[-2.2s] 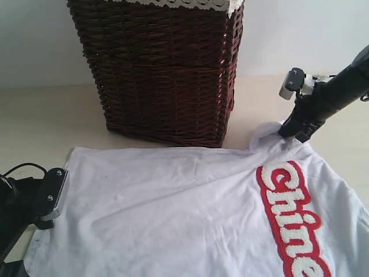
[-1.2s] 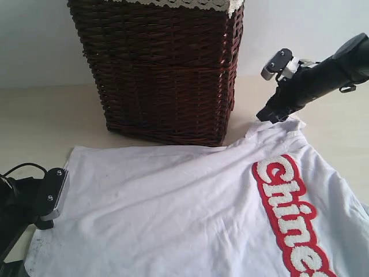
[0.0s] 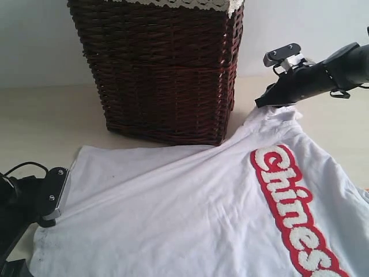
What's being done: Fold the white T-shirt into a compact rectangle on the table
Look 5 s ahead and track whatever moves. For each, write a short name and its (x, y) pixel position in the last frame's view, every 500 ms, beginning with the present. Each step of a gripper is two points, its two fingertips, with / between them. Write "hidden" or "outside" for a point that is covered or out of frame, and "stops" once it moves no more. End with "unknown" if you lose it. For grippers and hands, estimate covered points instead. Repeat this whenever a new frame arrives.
robot's right gripper: (262, 102)/(271, 98) (280, 131)/(282, 109) (346, 199)/(325, 170) (331, 229)/(311, 200) (322, 145)/(323, 112) (330, 202)/(335, 182) (313, 181)/(313, 179) (266, 202)/(273, 187) (284, 141)/(303, 124) (302, 164)/(320, 168) (271, 158)/(280, 164)

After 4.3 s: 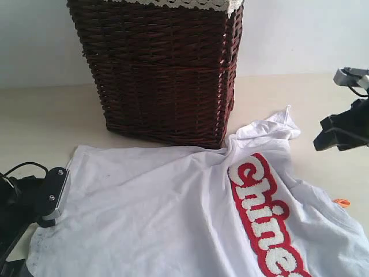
white T-shirt with red lettering: (199, 214) (199, 214) (200, 214) (203, 213) (205, 212) (206, 212) (206, 212) (208, 212) stops
robot's right gripper: (314, 146)/(337, 147) (281, 157)/(293, 163) (276, 159)/(277, 159) (310, 156)/(318, 153) (273, 152)/(276, 151) (254, 149)/(269, 136) (315, 139)/(336, 132) (327, 140)/(329, 139) (340, 109)/(344, 108) (311, 92)/(339, 85) (341, 178)/(356, 174)

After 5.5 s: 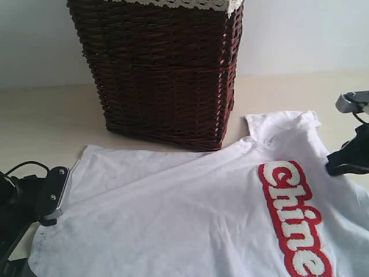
robot's right gripper: (329, 170)/(329, 170) (291, 193)/(292, 192) (293, 163)/(309, 149) (349, 151)/outside (350, 164)/(357, 164) (342, 139)/(342, 139) (313, 156)/(313, 156) (307, 126)/(307, 126) (328, 117)/(328, 117) (331, 160)/(331, 160) (310, 167)/(310, 167)

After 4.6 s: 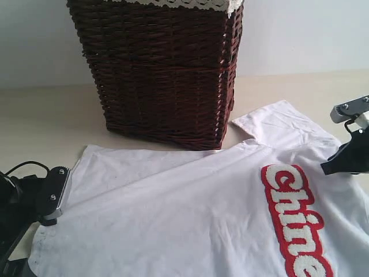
robot's right gripper: (330, 163)/(330, 163) (308, 169)/(308, 169) (308, 169)/(308, 169) (360, 167)/(360, 167) outside (305, 132)/(305, 132) (308, 116)/(308, 116) (285, 133)/(285, 133) (293, 131)/(293, 131) (282, 112)/(283, 112) (364, 257)/(364, 256)

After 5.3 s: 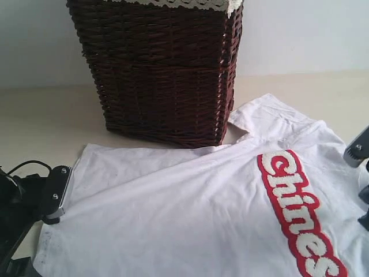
robot's right gripper: (363, 199)/(363, 198) outside outside outside outside outside outside (342, 244)/(351, 236) (320, 236)/(331, 230) (341, 217)/(360, 199) outside

